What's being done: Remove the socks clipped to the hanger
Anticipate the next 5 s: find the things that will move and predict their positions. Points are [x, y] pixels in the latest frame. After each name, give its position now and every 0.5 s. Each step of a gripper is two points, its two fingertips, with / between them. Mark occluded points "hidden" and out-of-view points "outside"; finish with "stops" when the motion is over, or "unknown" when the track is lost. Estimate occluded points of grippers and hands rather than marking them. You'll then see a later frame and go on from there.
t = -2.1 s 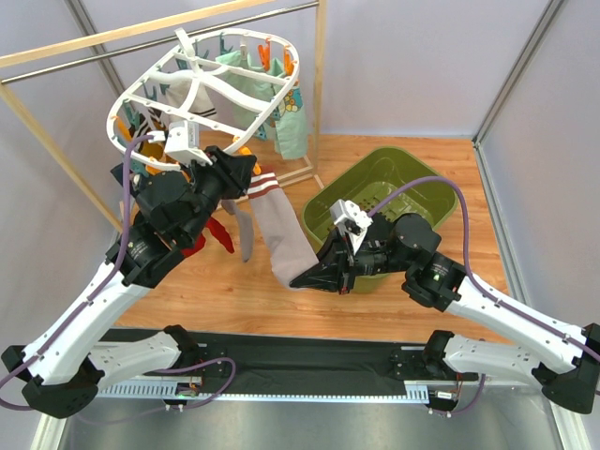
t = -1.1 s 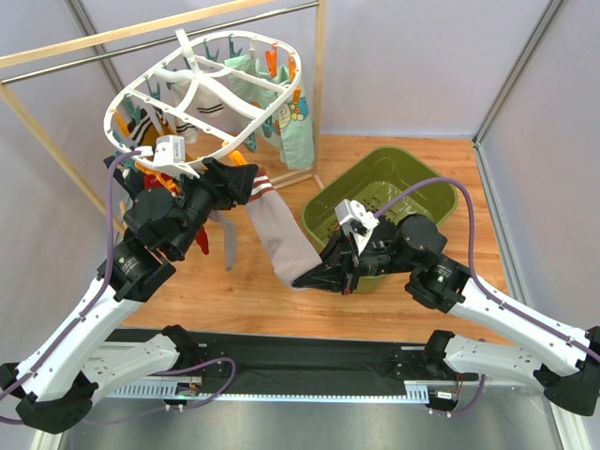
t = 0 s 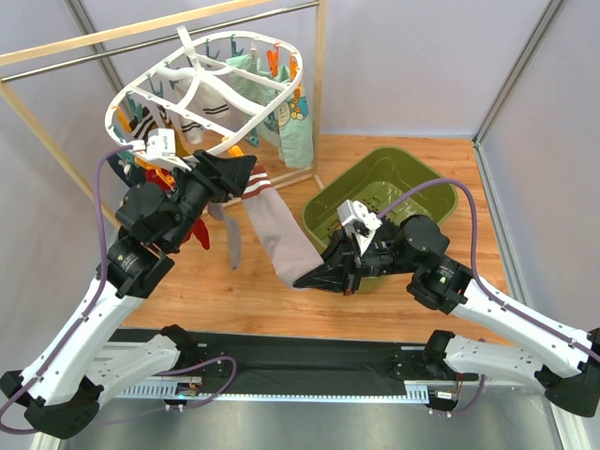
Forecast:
grey sock with striped cuff: [278, 228] [279, 228] [281, 229] [291, 241] [322, 286] [328, 249] [399, 236] [387, 237] stops
grey sock with striped cuff: [226, 226] [223, 222] [224, 225] [232, 219] [234, 224] [229, 220] [218, 229] [214, 227] [200, 228] [196, 229] [204, 220]
red sock: [185, 212] [182, 210] [184, 214] [193, 210] [194, 214] [189, 212] [180, 210] [174, 210] [165, 202] [160, 204] [156, 200]
red sock: [168, 206] [163, 205] [166, 208] [173, 207] [176, 211] [168, 207] [156, 201] [151, 199] [144, 194] [141, 191] [137, 186]
robot's left gripper: [233, 158]/[252, 155] [232, 158]/[247, 156] [234, 158]/[249, 156] [241, 157]/[248, 157] [242, 157]/[246, 156] [233, 160]/[248, 158] [227, 173]/[244, 172] [207, 196]/[225, 199] [148, 215]/[170, 213] [110, 234]/[133, 229] [145, 237]/[168, 237]
robot's right gripper: [292, 282]/[292, 282] [293, 283]/[293, 283] [295, 283]/[295, 283] [297, 283]/[297, 283] [297, 283]/[297, 283] [319, 239]/[319, 239] [367, 206]/[380, 204] [294, 224]/[319, 208] [207, 231]/[233, 208] [183, 219]/[196, 210] [203, 221]/[203, 221]

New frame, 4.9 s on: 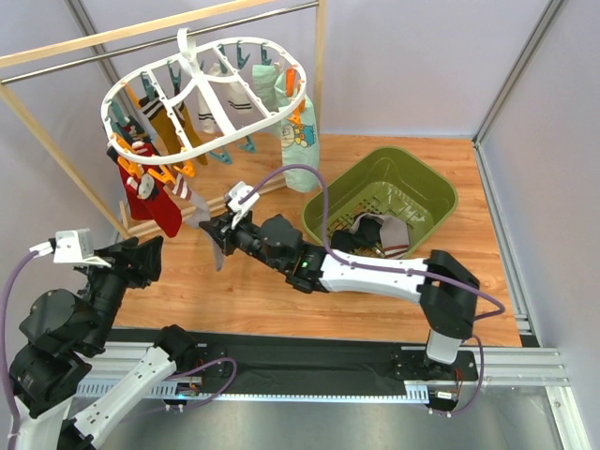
grey sock with striped cuff: [203, 219] [215, 224] [239, 231] [249, 226] [253, 225] [255, 224] [256, 224] [255, 227] [255, 228] [255, 230] [256, 239]
red sock: [157, 200] [162, 205] [186, 210] [205, 212] [227, 202] [233, 200] [227, 202] [218, 205] [213, 209] [208, 210] [208, 210]
red sock: [137, 186] [142, 192] [165, 204] [181, 212] [204, 210] [209, 208] [201, 208] [193, 209] [187, 211] stops
robot's left gripper: [138, 236]/[161, 235] [174, 245]/[194, 247] [220, 249]/[237, 256] [250, 248]/[265, 264] [263, 250]/[263, 251] stops
robot's right gripper: [201, 222]/[202, 222] [221, 232]/[221, 232] [247, 233]/[247, 233] [249, 236]/[249, 235] [249, 236]/[249, 236] [255, 212]/[271, 201] [253, 169]/[276, 152] [241, 178]/[261, 158] [231, 175]/[247, 158] [225, 170]/[240, 155] [225, 165]/[231, 160]

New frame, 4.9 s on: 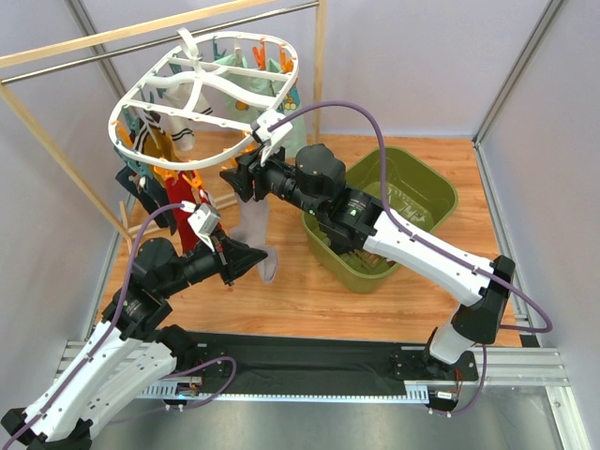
grey sock with striped cuff: [255, 230] [261, 269] [264, 263] [269, 258] [273, 257] [301, 236] [375, 232] [385, 235] stops
red sock: [207, 210] [210, 209] [219, 207] [229, 208] [242, 201] [251, 198] [246, 199] [241, 201] [233, 204] [224, 207] [231, 221]
red sock: [183, 213] [184, 212] [194, 209] [202, 206] [215, 204] [224, 206] [219, 205] [216, 207] [207, 209] [201, 211] [198, 212]
robot's left gripper: [266, 252]/[266, 252] [266, 252]/[266, 252] [266, 253]/[266, 253] [270, 253]/[270, 253] [279, 253]/[279, 253] [272, 235]/[277, 249] [229, 230]/[246, 237] [221, 234]/[240, 240] [212, 234]/[232, 239] [182, 236]/[204, 235] [193, 235]/[215, 238]
robot's right gripper: [222, 171]/[236, 159] [224, 163]/[229, 158] [228, 179]/[243, 165] [285, 248]/[303, 210] [274, 277]/[282, 238] [305, 226]/[305, 225] [390, 212]/[390, 212] [370, 200]/[391, 199] [268, 213]/[288, 195] [218, 215]/[234, 197] [225, 212]/[225, 211]

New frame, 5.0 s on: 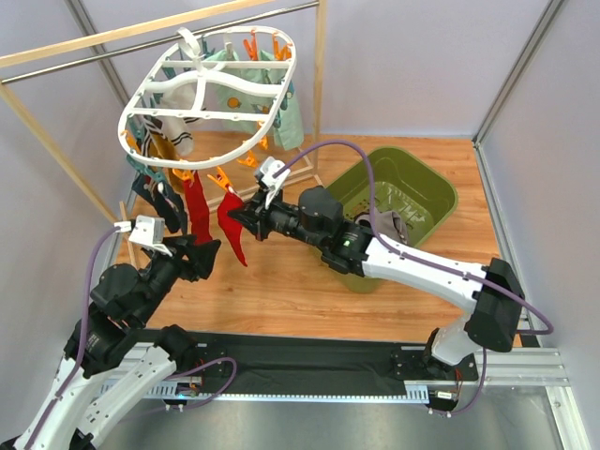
red sock: [232, 222] [255, 214] [260, 215] [253, 213] [249, 218] [251, 220] [251, 221] [251, 221] [256, 237] [255, 241] [266, 245]
red sock: [198, 212] [230, 205] [223, 203] [211, 202] [199, 203] [205, 203] [217, 204] [208, 203] [210, 203] [217, 203] [218, 203]
robot's left gripper: [197, 234]/[219, 239] [242, 231]/[262, 243] [257, 224]/[270, 234] [263, 231]/[263, 231] [263, 234]/[263, 234] [263, 236]/[263, 236] [264, 237]/[264, 237] [264, 237]/[264, 237] [264, 237]/[264, 237] [263, 244]/[263, 244] [274, 247]/[274, 247]
robot's right gripper: [228, 212]/[228, 212] [249, 211]/[250, 210] [252, 214]/[252, 213] [251, 215]/[262, 201] [231, 193]/[249, 163] [217, 191]/[235, 166] [218, 176]/[226, 167] [216, 170]/[222, 164] [219, 164]/[221, 162] [241, 222]/[254, 195] [267, 259]/[269, 249]

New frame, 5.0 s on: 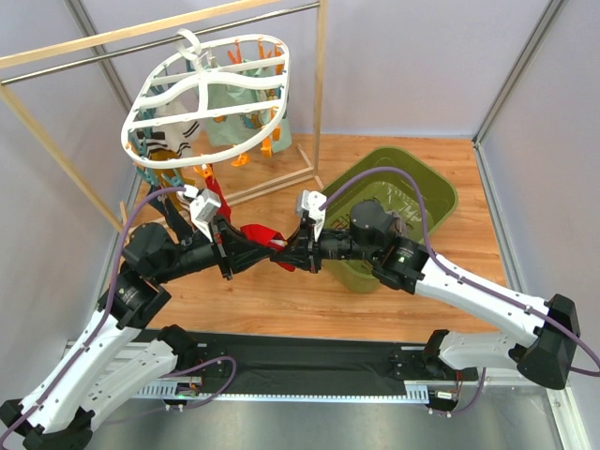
red sock: [267, 246] [310, 243] [356, 240] [360, 233] [360, 233] [360, 233] [360, 233] [360, 233] [360, 233] [360, 235] [360, 238]
red sock: [218, 203] [220, 207] [221, 210] [216, 215] [213, 208] [222, 204] [245, 204] [273, 196] [263, 217] [256, 219] [249, 222]
robot's left gripper: [275, 247]/[275, 247] [262, 232]/[273, 245] [208, 223]/[228, 229] [168, 232]/[191, 230] [151, 237]/[176, 232] [160, 235]/[185, 232] [207, 228]/[228, 234] [234, 224]/[253, 233] [247, 229]/[264, 242] [261, 243]/[261, 243] [258, 246]/[258, 246]
robot's right gripper: [270, 256]/[271, 255] [343, 215]/[343, 215] [358, 225]/[380, 222] [248, 230]/[274, 209] [196, 232]/[222, 208] [222, 219]/[222, 219] [253, 216]/[253, 216] [285, 205]/[285, 204] [272, 224]/[272, 224] [260, 233]/[260, 233] [241, 202]/[254, 187]

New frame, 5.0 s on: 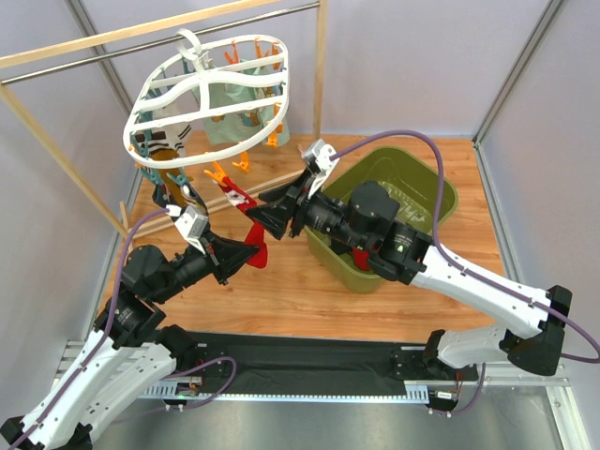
red sock: [248, 222] [250, 224] [251, 225] [251, 227] [251, 228] [252, 229] [254, 230] [253, 231] stops
robot's right gripper: [246, 210]/[258, 196] [208, 194]/[228, 169] [207, 191]/[231, 165] [208, 184]/[235, 155] [203, 178]/[226, 154] [201, 169]/[220, 154] [200, 180]/[223, 164] [193, 174]/[219, 158] [199, 169]/[211, 161] [200, 169]/[208, 164] [194, 172]/[213, 160]

